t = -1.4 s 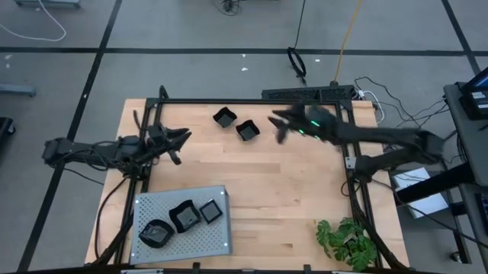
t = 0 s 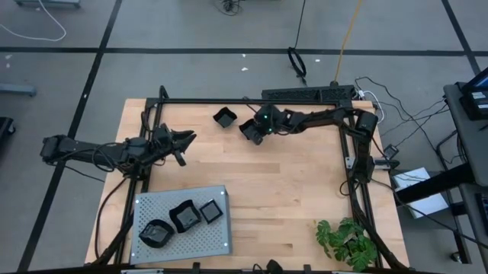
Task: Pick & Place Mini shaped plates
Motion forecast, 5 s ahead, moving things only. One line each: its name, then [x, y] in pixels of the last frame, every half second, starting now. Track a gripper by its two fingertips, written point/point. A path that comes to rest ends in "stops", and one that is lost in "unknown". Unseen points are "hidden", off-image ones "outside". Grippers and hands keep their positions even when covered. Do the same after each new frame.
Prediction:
small black square dish: [250, 130] [251, 131] [253, 131] [254, 132] [254, 132] [254, 132] [249, 131] [236, 119] [233, 122] stops
robot's left gripper: [194, 131]/[196, 134] [194, 131]/[196, 134] [194, 131]/[196, 135] [195, 132]/[197, 135] [195, 132]/[197, 135] [195, 132]/[197, 135] [195, 132]/[197, 135] [199, 126]/[200, 129] [222, 122]/[227, 130] [220, 113]/[228, 121] [228, 119]/[228, 119]
robot's right gripper: [254, 127]/[254, 127] [253, 132]/[253, 132] [253, 127]/[253, 127] [260, 122]/[264, 119] [260, 128]/[264, 126] [258, 131]/[261, 129] [257, 126]/[257, 126] [241, 110]/[241, 110] [241, 114]/[241, 114] stops

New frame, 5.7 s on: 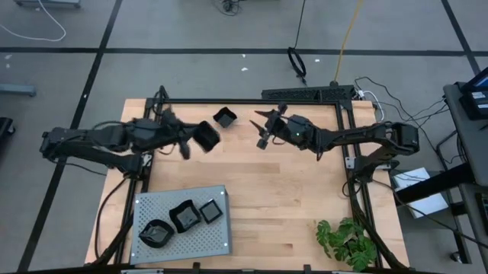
small black square dish: [205, 136] [179, 207] [184, 205] [184, 212] [183, 212] [183, 214] stops
robot's left gripper: [203, 124]/[203, 124] [185, 197]/[185, 197] [187, 196]/[187, 196] [186, 204]/[186, 204] [186, 203]/[187, 204] [185, 203]/[186, 207] [186, 204]/[186, 210] [184, 203]/[184, 209] [189, 191]/[188, 198] [197, 147]/[197, 159] [184, 124]/[187, 135]

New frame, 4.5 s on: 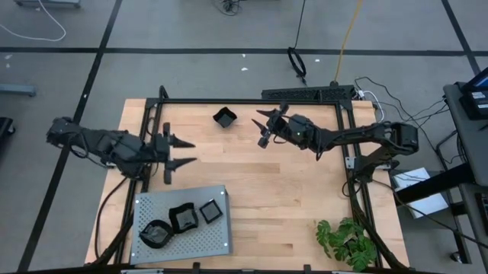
robot's left gripper: [197, 147]/[197, 159] [184, 124]/[187, 135] [188, 119]/[191, 128] [194, 122]/[198, 131] [197, 122]/[200, 131] [197, 121]/[201, 130] [197, 121]/[200, 129] [197, 121]/[200, 129] [201, 119]/[205, 125] [210, 113]/[213, 116] [208, 113]/[216, 119]
robot's right gripper: [252, 118]/[257, 110] [243, 115]/[247, 107] [227, 109]/[232, 102] [233, 116]/[238, 110] [234, 116]/[238, 110] [238, 117]/[241, 112] [234, 119]/[236, 114] [234, 118]/[236, 113] [237, 109]/[238, 105] [238, 112]/[238, 107] [248, 119]/[248, 113]

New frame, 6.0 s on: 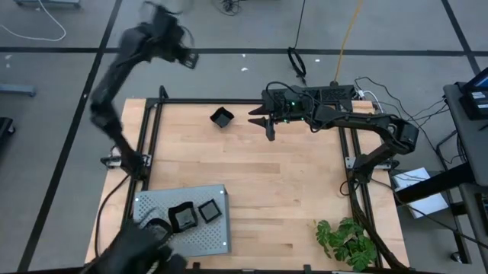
small black square dish: [222, 117] [222, 117] [222, 117] [222, 117] [222, 117] [222, 117] [223, 118] [225, 121] [229, 123] [208, 134] [183, 177]
robot's left gripper: [182, 53]/[188, 55] [203, 96]/[209, 101] [218, 98]/[226, 106] [226, 105]/[233, 112] [235, 112]/[244, 119] [230, 117]/[239, 122] [223, 123]/[232, 127] [227, 126]/[234, 130] [233, 132]/[234, 132] [229, 128]/[229, 128] [189, 178]/[189, 178]
robot's right gripper: [248, 119]/[249, 113] [248, 119]/[249, 113] [248, 119]/[249, 114] [251, 121]/[251, 115] [260, 123]/[260, 117] [272, 126]/[272, 120] [274, 127]/[274, 120] [274, 127]/[274, 120] [274, 127]/[274, 120] [274, 126]/[274, 119] [274, 122]/[275, 115]

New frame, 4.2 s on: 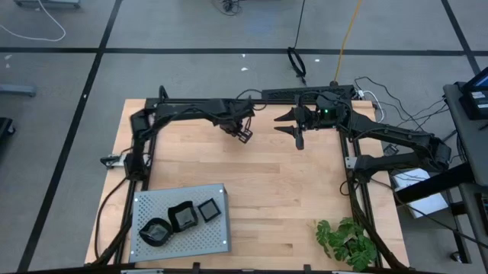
small black square dish: [230, 123] [194, 142] [175, 201] [177, 206] [179, 211] [181, 215] stops
robot's left gripper: [235, 131]/[235, 131] [214, 143]/[214, 143] [182, 198]/[182, 198] [182, 223]/[182, 223] [182, 221]/[184, 223] [184, 210]/[187, 219] [154, 127]/[153, 141] [165, 142]/[164, 153] [174, 164]/[171, 175] [180, 175]/[177, 186] [184, 173]/[181, 183]
robot's right gripper: [274, 127]/[274, 120] [274, 125]/[274, 118] [274, 118]/[276, 112] [274, 116]/[275, 109] [273, 120]/[274, 113] [271, 122]/[272, 115] [302, 125]/[303, 118] [309, 142]/[308, 136] [314, 156]/[312, 150] [312, 161]/[310, 155] [306, 165]/[304, 159]

